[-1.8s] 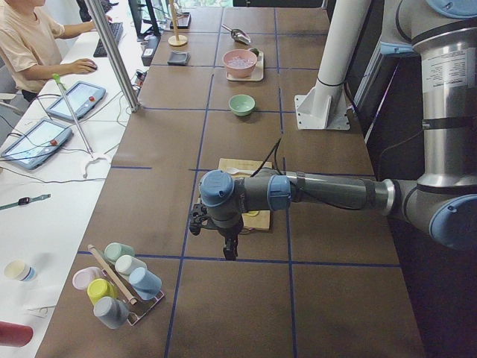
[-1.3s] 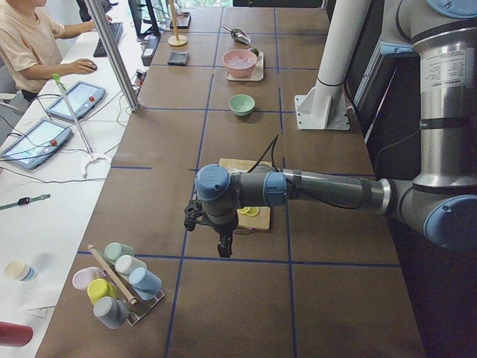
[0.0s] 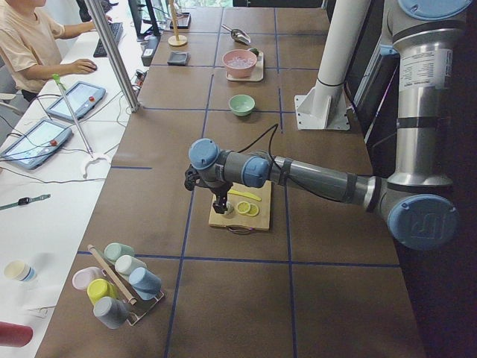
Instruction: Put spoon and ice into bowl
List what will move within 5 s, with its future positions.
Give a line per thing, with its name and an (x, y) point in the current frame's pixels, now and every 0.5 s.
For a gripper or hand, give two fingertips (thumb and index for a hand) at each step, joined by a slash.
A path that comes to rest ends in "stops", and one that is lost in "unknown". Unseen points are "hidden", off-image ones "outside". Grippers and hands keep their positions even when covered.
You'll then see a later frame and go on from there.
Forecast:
white spoon: hidden hidden (244, 172) (244, 172) (244, 172) (244, 170) (240, 150) (241, 120) (245, 104) stops
left gripper: (218, 213)/(221, 209) (226, 193)/(228, 189) (234, 178)/(235, 174) (241, 175)/(242, 170) (242, 175)/(242, 171) (242, 173)/(242, 169) (239, 153)/(239, 150) (240, 122)/(240, 119) (243, 104)/(243, 101) stops
right gripper: outside outside outside outside outside (250, 9)/(250, 7) (250, 9)/(250, 7) (250, 9)/(250, 7) (250, 10)/(250, 8) (248, 12)/(248, 10) (244, 17)/(244, 14)
hand on the right: (104, 23)/(112, 20) (104, 24)/(111, 21) (103, 24)/(111, 21) (103, 25)/(109, 23) (101, 25)/(107, 24) (99, 29)/(106, 28) stops

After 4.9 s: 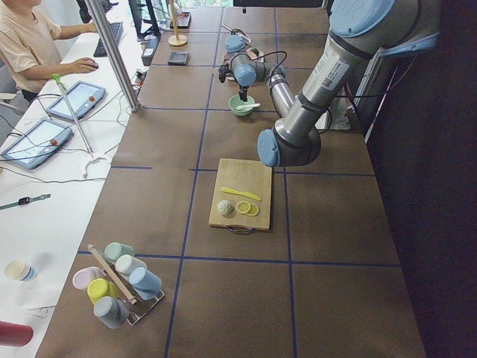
left gripper: (243, 101)/(244, 98) (243, 111)/(243, 108) (243, 119)/(243, 116) (243, 121)/(243, 118) (243, 122)/(243, 119) (243, 122)/(243, 119) (243, 121)/(243, 118) (241, 120)/(241, 117) (241, 122)/(241, 119) (240, 124)/(241, 121) (239, 129)/(240, 126)
right gripper: (244, 13)/(244, 11) (240, 31)/(240, 29) (236, 49)/(236, 46) (238, 55)/(238, 52) (239, 61)/(239, 58) (240, 60)/(240, 58) (241, 60)/(241, 58) (241, 66)/(241, 63) (242, 72)/(242, 70) (243, 79)/(243, 76) (243, 80)/(243, 78)

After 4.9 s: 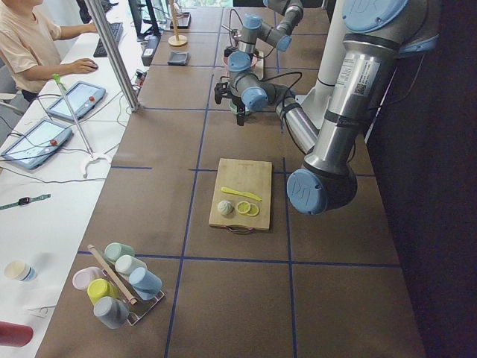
left gripper: (240, 125)/(241, 122) (236, 144)/(237, 140) (229, 168)/(230, 164) (220, 197)/(221, 193) (212, 224)/(215, 220) (207, 245)/(210, 241) (207, 246)/(210, 241) (208, 246)/(210, 242) (209, 247)/(211, 243) (211, 249)/(213, 244) (212, 250)/(215, 245)
right gripper: (244, 84)/(244, 82) (241, 62)/(241, 59) (241, 36)/(241, 33) outside outside outside outside outside outside outside outside

